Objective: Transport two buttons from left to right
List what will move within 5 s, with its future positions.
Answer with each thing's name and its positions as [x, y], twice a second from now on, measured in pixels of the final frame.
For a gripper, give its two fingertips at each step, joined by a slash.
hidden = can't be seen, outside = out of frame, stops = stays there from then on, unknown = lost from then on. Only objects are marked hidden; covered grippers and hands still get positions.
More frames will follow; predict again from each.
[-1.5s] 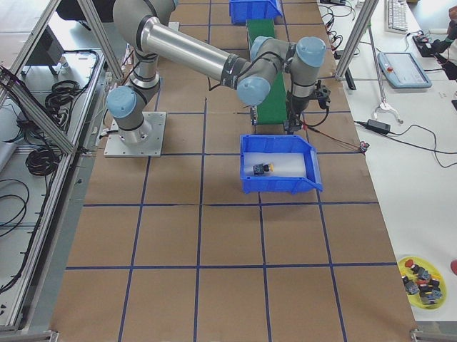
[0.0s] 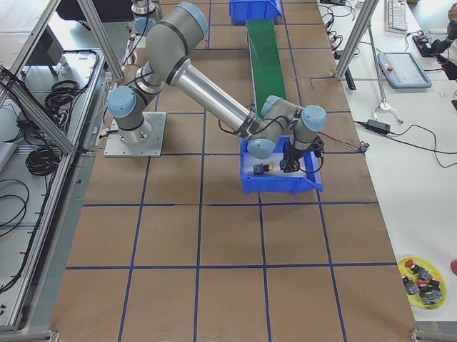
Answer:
robot's right gripper: [284, 164]/[286, 172] [285, 162]/[287, 172] [288, 151]/[292, 170] [284, 132]/[288, 151] [278, 94]/[278, 111] [264, 48]/[265, 62] [249, 27]/[252, 41] [231, 35]/[232, 49] [230, 38]/[231, 52] stops

